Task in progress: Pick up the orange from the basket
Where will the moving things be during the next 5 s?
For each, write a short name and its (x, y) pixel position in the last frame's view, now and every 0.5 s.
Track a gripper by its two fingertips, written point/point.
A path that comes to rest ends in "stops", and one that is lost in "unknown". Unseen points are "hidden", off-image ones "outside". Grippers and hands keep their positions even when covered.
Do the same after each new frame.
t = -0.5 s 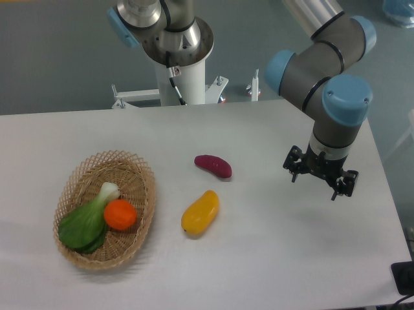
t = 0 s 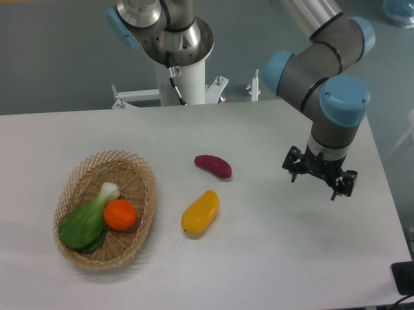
orange: (120, 214) (120, 214) (120, 214) (120, 214) (120, 214) (120, 214) (120, 214) (122, 215) (120, 215) (129, 214) (179, 212)
gripper: (332, 196)/(296, 180) (322, 198)/(284, 185) (274, 199)/(237, 190) (200, 207)/(162, 203) (151, 207)/(113, 211) (130, 210)/(93, 216) (130, 210)/(94, 217) (133, 211)/(104, 219) (131, 212)/(110, 218) (127, 213)/(105, 218) (174, 217)/(150, 222)

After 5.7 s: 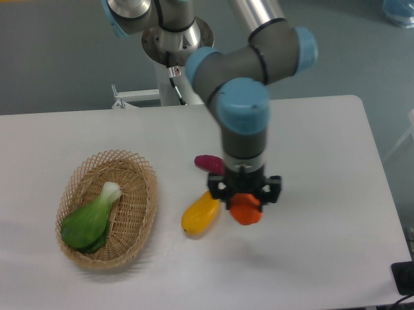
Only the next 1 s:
orange: (246, 209) (293, 194) (314, 187)
gripper: (250, 210)/(225, 209) (300, 198)/(275, 192) (327, 190)/(303, 182)

